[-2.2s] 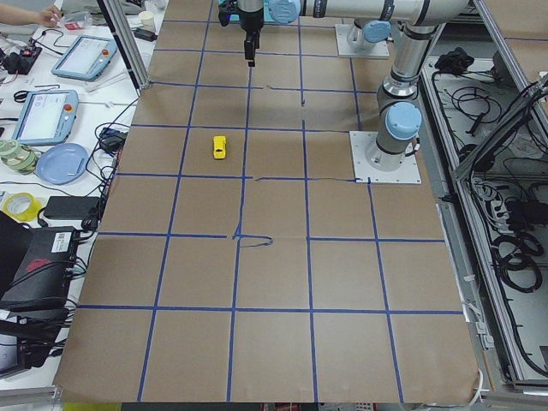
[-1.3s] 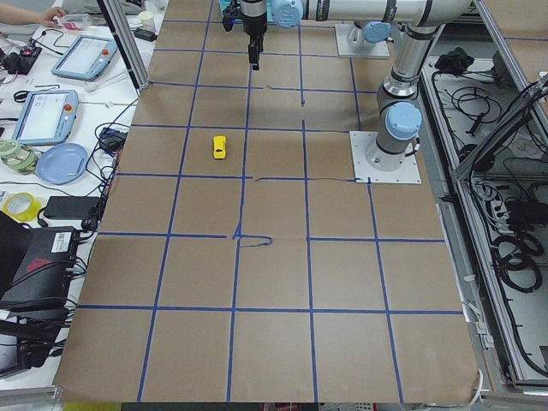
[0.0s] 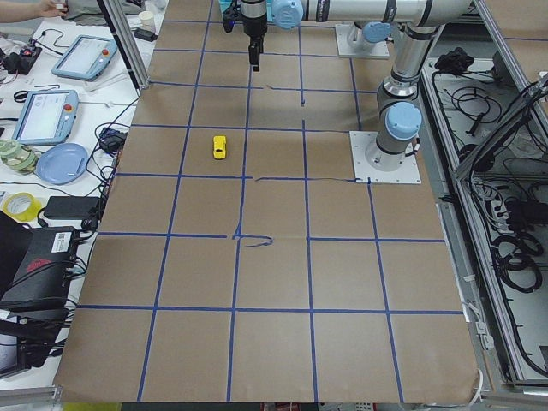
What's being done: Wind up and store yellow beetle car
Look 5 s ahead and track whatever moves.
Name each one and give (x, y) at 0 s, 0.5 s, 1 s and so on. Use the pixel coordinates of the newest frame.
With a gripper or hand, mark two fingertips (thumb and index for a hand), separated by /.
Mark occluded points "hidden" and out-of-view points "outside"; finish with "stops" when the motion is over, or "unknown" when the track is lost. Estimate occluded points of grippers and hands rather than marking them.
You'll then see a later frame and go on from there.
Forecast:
robot's left gripper: (257, 72)/(260, 55) (257, 72)/(260, 55) (256, 72)/(260, 55) (250, 75)/(251, 58) (252, 73)/(245, 56) (254, 74)/(237, 61) (251, 86)/(227, 80) (236, 107)/(212, 105) (230, 122)/(208, 124) (233, 135)/(212, 138) (232, 140)/(211, 143)

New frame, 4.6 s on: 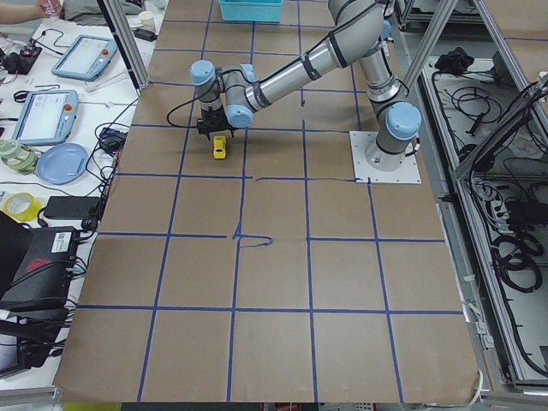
yellow beetle toy car: (219, 147) (218, 147) (215, 146) (214, 143) (215, 134) (219, 135) (220, 140) (219, 148) (219, 155) (220, 160) (221, 164)
robot's left gripper: (233, 136)/(211, 139) (231, 141)/(212, 144) (223, 145)/(213, 146) (218, 133)/(207, 134) (223, 129)/(213, 129) (226, 130)/(216, 130) (225, 135)/(215, 135) (225, 142)/(214, 142) (225, 149)/(215, 150) (226, 154)/(216, 154) (228, 160)/(218, 160)

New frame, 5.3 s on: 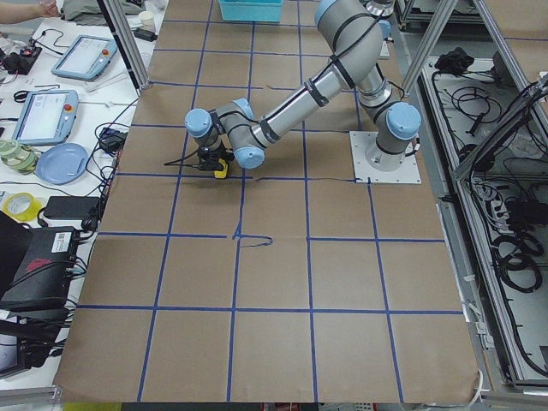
yellow beetle toy car: (222, 167) (223, 168) (225, 152) (228, 132) (232, 106) (238, 75) (243, 44) hidden hidden hidden hidden
hand on the left: outside outside outside outside outside outside outside outside outside (31, 164)/(51, 166) (16, 170)/(30, 172)
robot's left gripper: (228, 163)/(218, 163) (229, 164)/(219, 164) (230, 165)/(219, 165) (233, 158)/(211, 157) (227, 134)/(207, 124) (231, 107)/(222, 90) (237, 92)/(231, 74) (238, 86)/(236, 67) (242, 84)/(241, 65) (245, 83)/(243, 65) (249, 84)/(247, 66)
robot's right gripper: outside outside outside outside outside outside outside outside (251, 14)/(247, 3) (255, 29)/(246, 20) (258, 31)/(241, 26)

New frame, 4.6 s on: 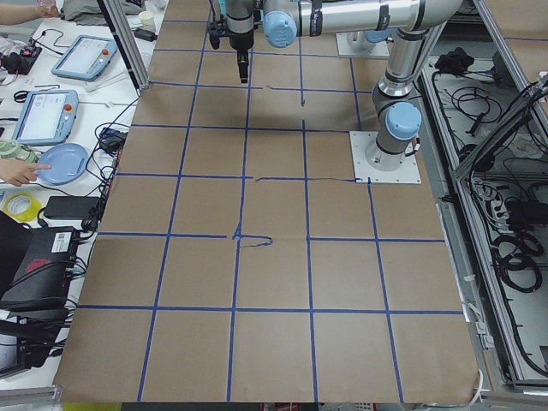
yellow beetle toy car: hidden hidden hidden hidden hidden (243, 35) (243, 35) (235, 20) (230, 9) hidden hidden
hand on the left: (31, 164)/(51, 166) (10, 172)/(23, 174) outside outside outside outside outside outside outside outside (10, 157)/(27, 160)
robot's left gripper: (246, 83)/(244, 65) (249, 84)/(248, 66) (251, 85)/(250, 67) (251, 86)/(250, 68) (255, 81)/(254, 63) (260, 78)/(259, 60) (261, 78)/(260, 60) stops
robot's right gripper: (257, 30)/(245, 22) (257, 30)/(240, 25) (255, 24)/(238, 23) (251, 26)/(234, 26) (252, 30)/(235, 31) (252, 33)/(236, 34) (248, 34)/(240, 34) (240, 22)/(232, 22) (235, 5)/(226, 4) outside outside

